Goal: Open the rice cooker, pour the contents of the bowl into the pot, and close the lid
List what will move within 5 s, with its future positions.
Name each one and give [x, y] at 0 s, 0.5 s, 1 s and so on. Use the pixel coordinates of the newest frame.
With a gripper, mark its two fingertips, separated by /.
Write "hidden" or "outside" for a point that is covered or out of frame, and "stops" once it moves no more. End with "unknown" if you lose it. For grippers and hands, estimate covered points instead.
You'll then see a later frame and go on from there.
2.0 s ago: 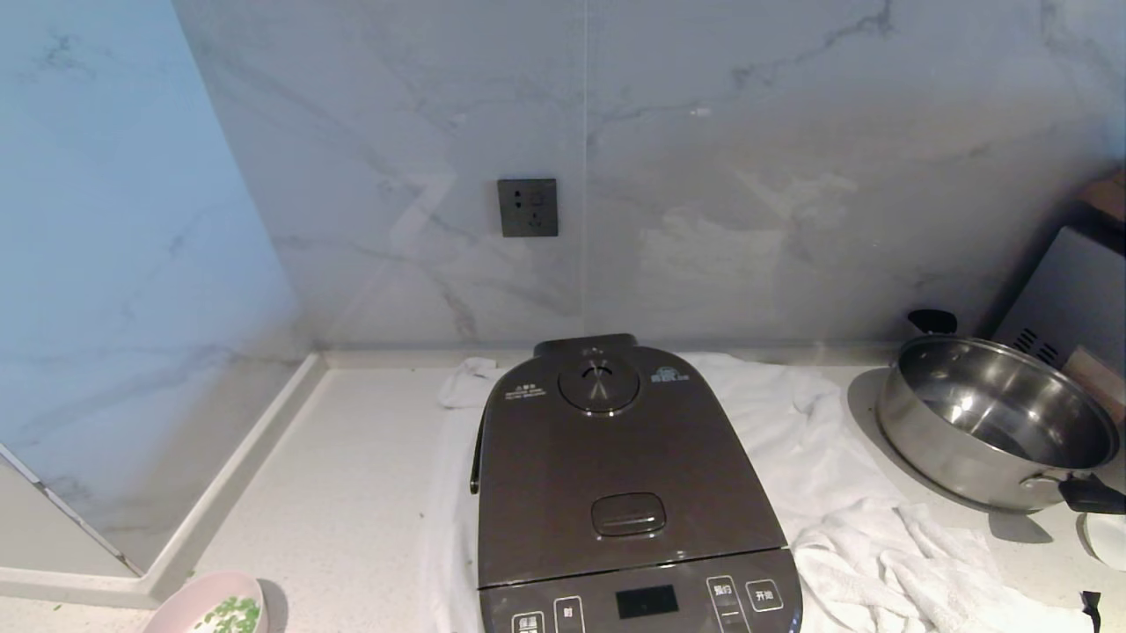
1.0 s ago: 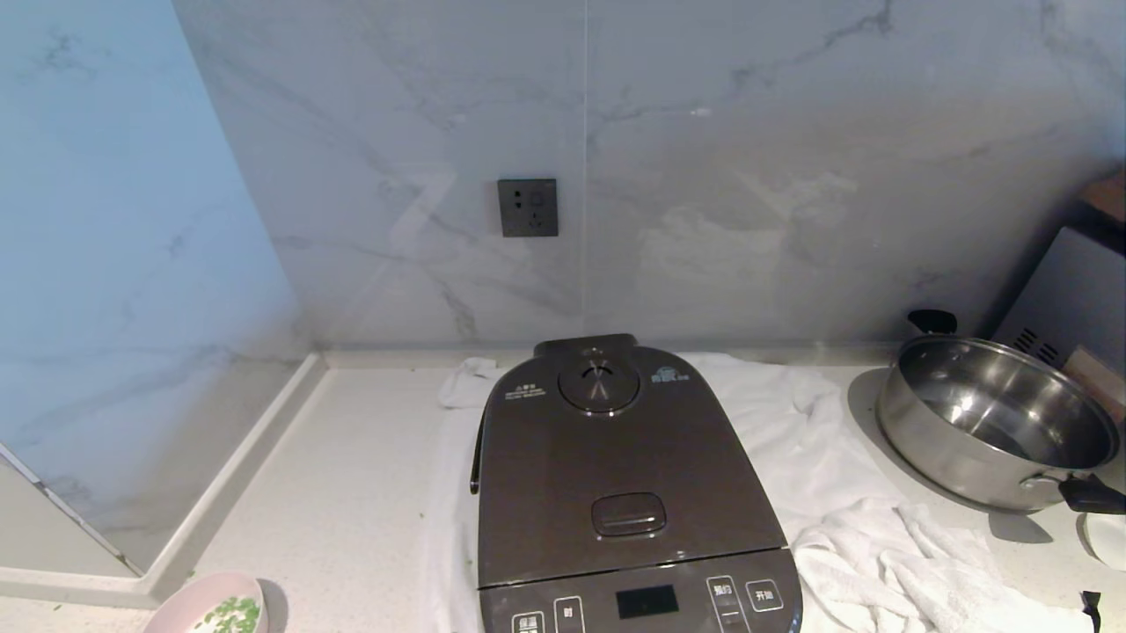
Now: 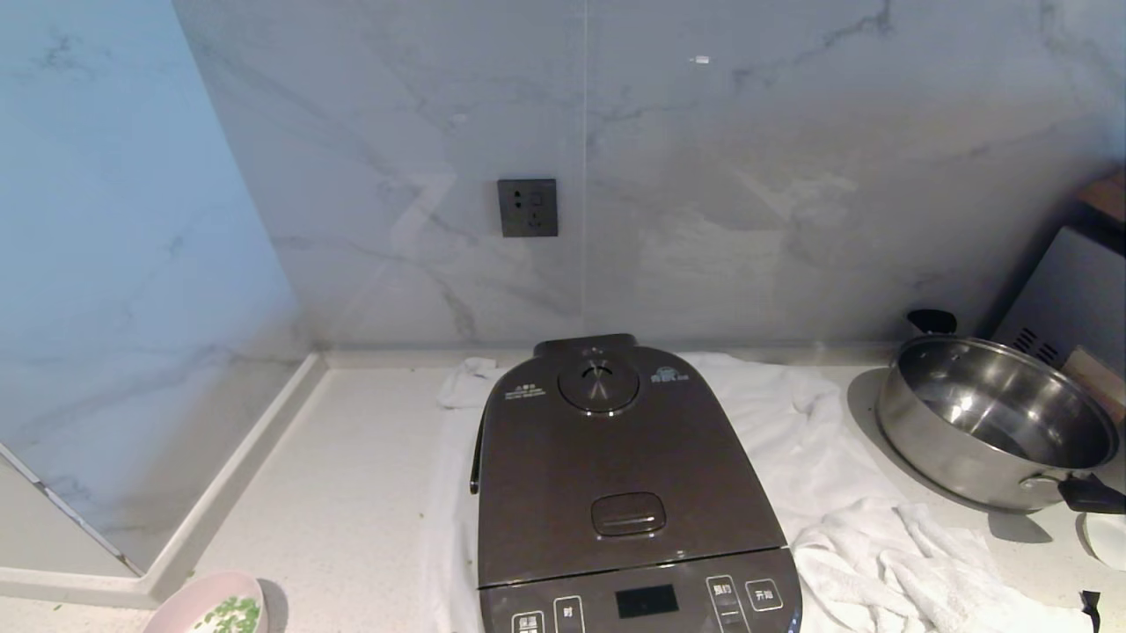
brown rice cooker lid: [623, 462] [623, 462] [623, 462] [623, 462] [623, 462] [623, 462] [623, 462] [623, 462] [623, 462] [623, 457] [620, 427]
robot's right gripper: outside [932, 382]/[932, 381] [757, 455]/[759, 454] [717, 509]/[719, 508] [675, 519]/[676, 518] [648, 502]/[649, 502] [631, 501]/[633, 500] [632, 510]/[633, 509] [629, 519]/[630, 518] [629, 527]/[630, 526] [622, 475]/[623, 475]

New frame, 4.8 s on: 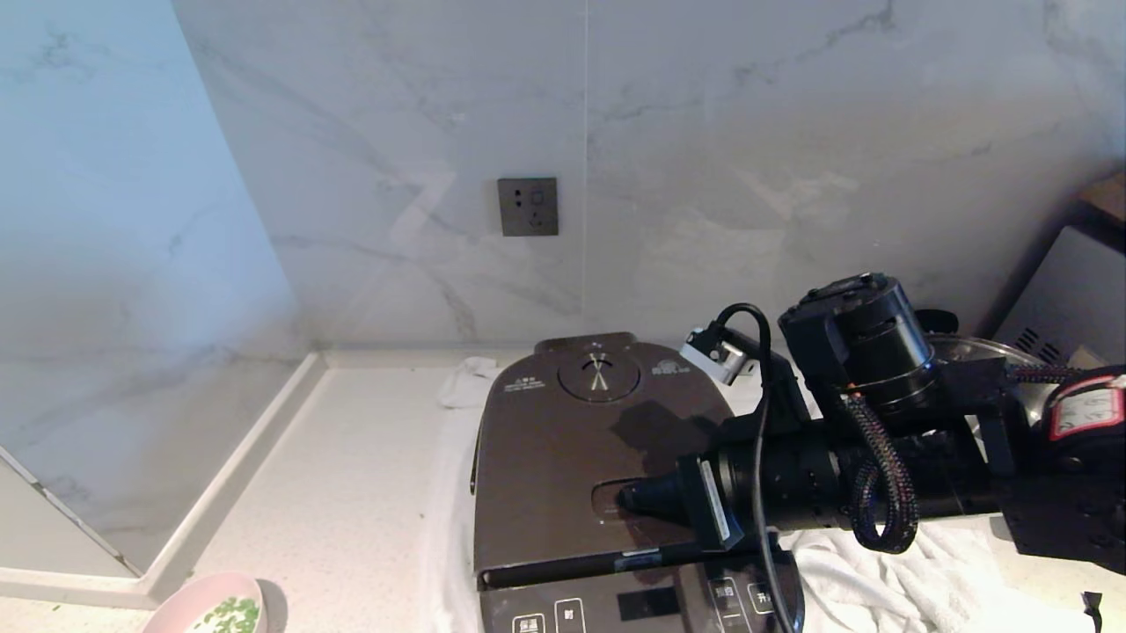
brown rice cooker lid: [623, 450] [617, 392] [611, 334] [605, 280] stops
robot's right gripper: [624, 500]/[625, 499] [630, 437]/[632, 437] [664, 303]/[665, 302] [810, 224]/[811, 223] outside outside outside outside outside outside outside

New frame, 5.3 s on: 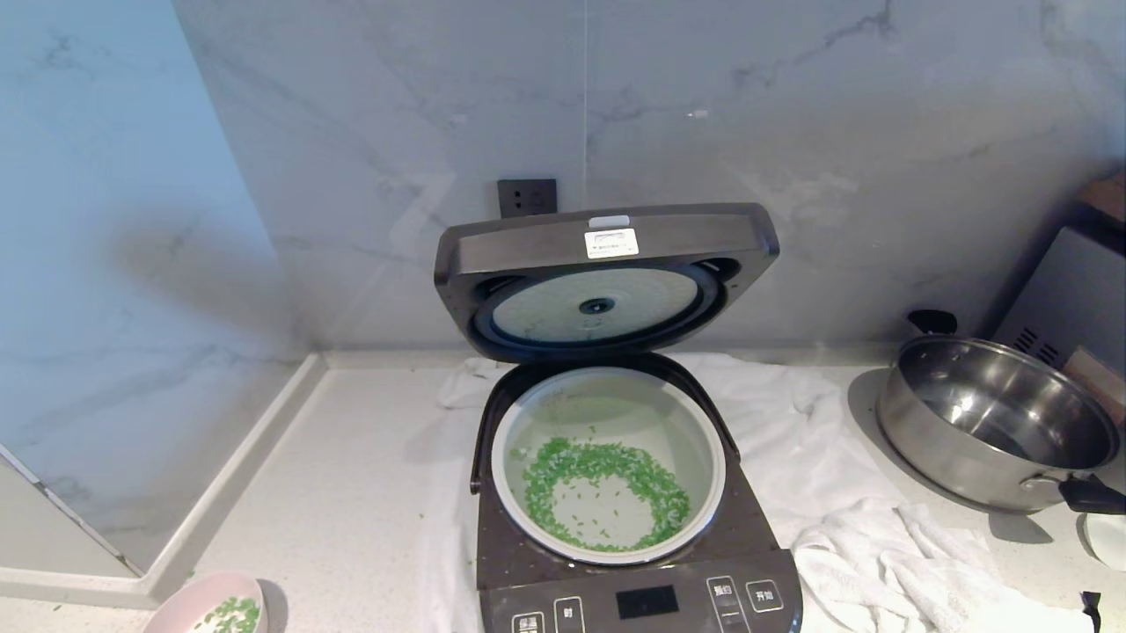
brown rice cooker lid: [605, 280] [605, 280] [603, 273] [603, 258] [618, 244] [634, 231] [813, 237] [1031, 283] [1109, 312] hidden hidden
chrome faucet handle: hidden hidden hidden hidden hidden hidden hidden [199, 406] [253, 391] [278, 398] [271, 415]

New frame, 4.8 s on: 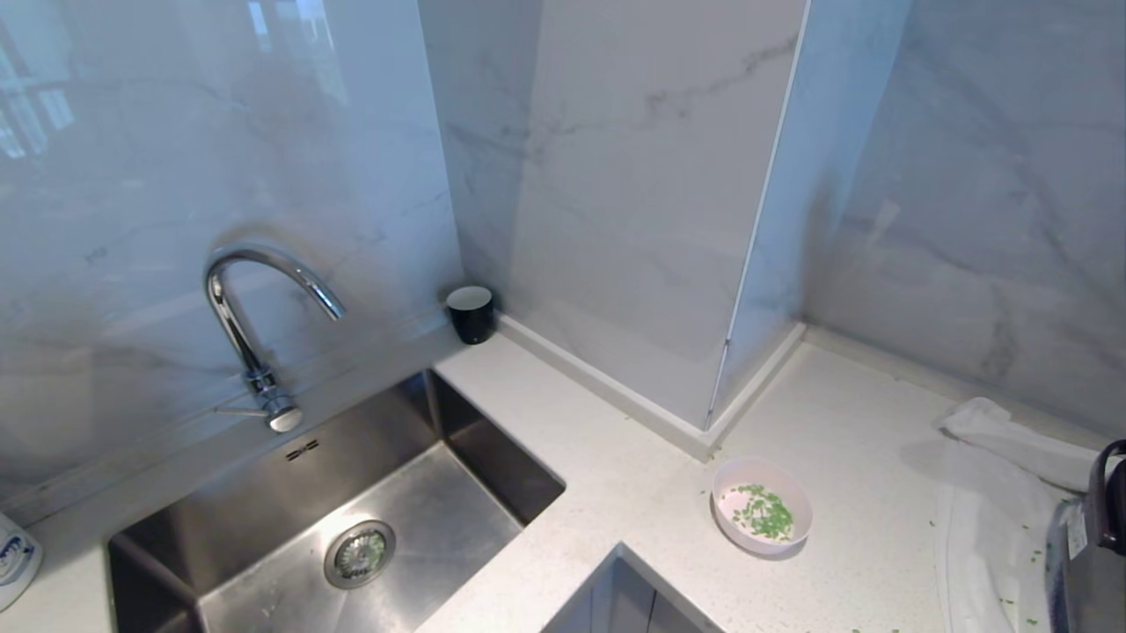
robot's left gripper: outside outside outside [186, 441]/[189, 440] [233, 436]/[236, 434] [223, 424]/[232, 420] [193, 434]/[246, 407] [190, 450]/[252, 406] [200, 443]/[259, 390] [205, 429]/[243, 396] [225, 413]/[229, 409]

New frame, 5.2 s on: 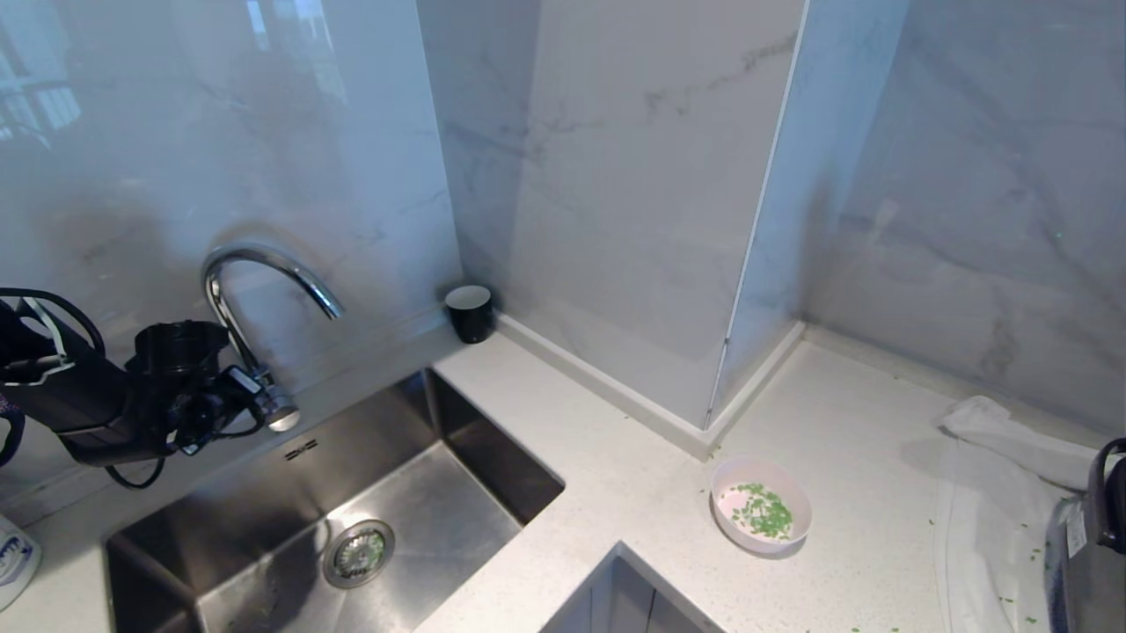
robot's left gripper: [224, 413]/[229, 409] [227, 415]/[231, 411] [231, 414]/[235, 410] [233, 415]/[237, 412] [237, 417]/[241, 414] [237, 417]/[241, 413] [224, 427]/[251, 405] [211, 432]/[261, 390] [213, 456]/[280, 406] [284, 502]/[365, 465] [357, 493]/[375, 488]

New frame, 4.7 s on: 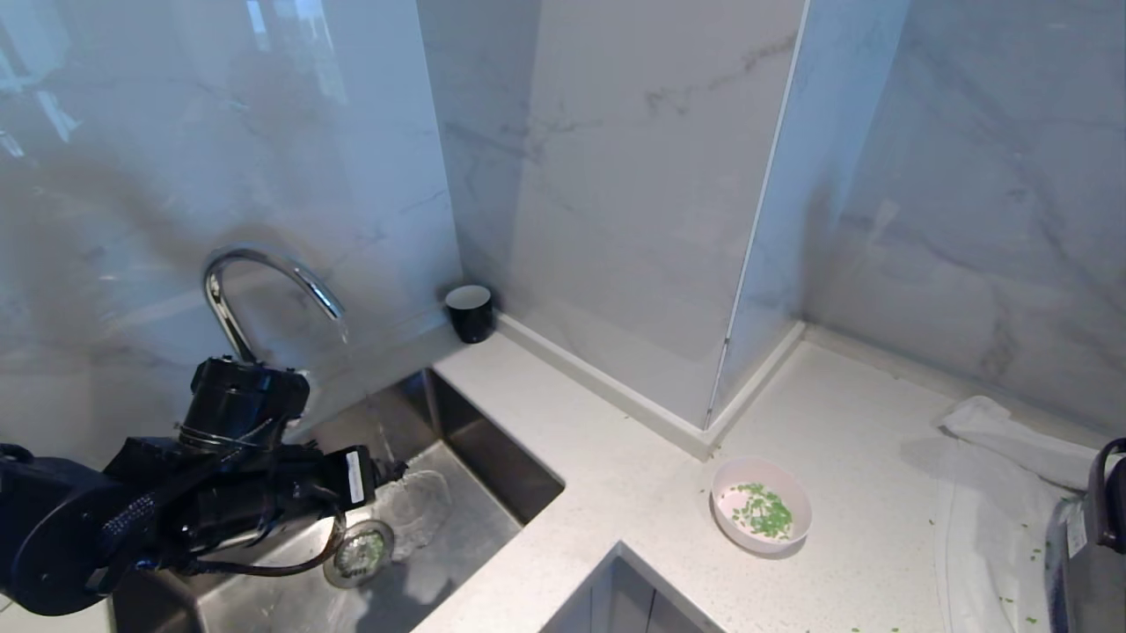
robot's left gripper: [336, 491]/[393, 473] [353, 490]/[356, 490] [177, 478]/[181, 478] outside outside outside outside outside outside stops

